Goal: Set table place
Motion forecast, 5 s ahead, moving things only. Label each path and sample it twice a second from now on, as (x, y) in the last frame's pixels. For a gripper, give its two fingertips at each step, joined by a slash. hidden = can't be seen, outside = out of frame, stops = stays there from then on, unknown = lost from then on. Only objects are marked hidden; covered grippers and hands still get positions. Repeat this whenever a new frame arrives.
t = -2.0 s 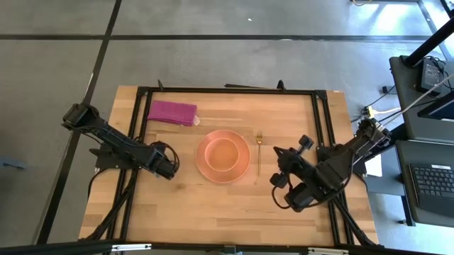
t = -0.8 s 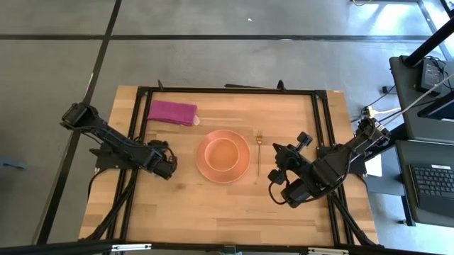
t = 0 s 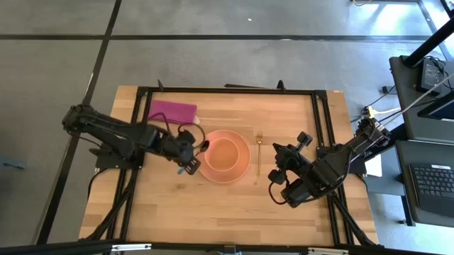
spoon with blue handle: (189, 163) (201, 160) (206, 154) (211, 153) (213, 156) stops
robot's left gripper: (195, 158)/(195, 158) (206, 157)/(206, 157) (211, 153)/(211, 153) (210, 154)/(210, 154) (215, 155)/(215, 156) (217, 157)/(217, 158) (219, 156)/(220, 158) (219, 155)/(221, 159) (227, 141)/(229, 145) (207, 123)/(209, 126) (161, 112)/(161, 113)
robot's right gripper: (274, 145)/(274, 144) (273, 141)/(274, 140) (273, 141)/(274, 140) (273, 141)/(273, 141) (273, 142)/(273, 142) (273, 142)/(273, 142) (273, 142)/(273, 142) (273, 142)/(273, 142) (273, 148)/(274, 148) (278, 146)/(278, 145) (301, 144)/(301, 144)

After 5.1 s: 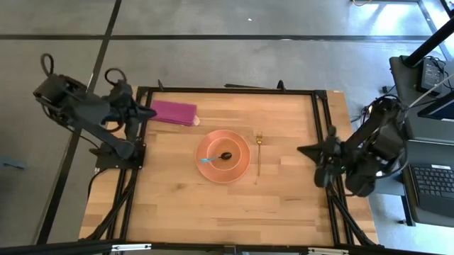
robot's left gripper: (157, 113)/(158, 114) (171, 144)/(171, 145) (166, 151)/(166, 151) (174, 153)/(173, 155) (177, 151)/(176, 154) (176, 156)/(174, 159) (177, 160)/(175, 162) (170, 164)/(169, 164) (166, 161)/(166, 161) (166, 160)/(165, 161) (164, 164)/(162, 167)
robot's right gripper: (298, 149)/(298, 149) (281, 185)/(281, 185) (255, 146)/(255, 145) (242, 136)/(242, 135) (248, 130)/(248, 129) (270, 134)/(270, 133) (272, 138)/(271, 137) (273, 139)/(273, 139) (279, 140)/(279, 139) (284, 140)/(283, 139) (286, 140)/(286, 139)

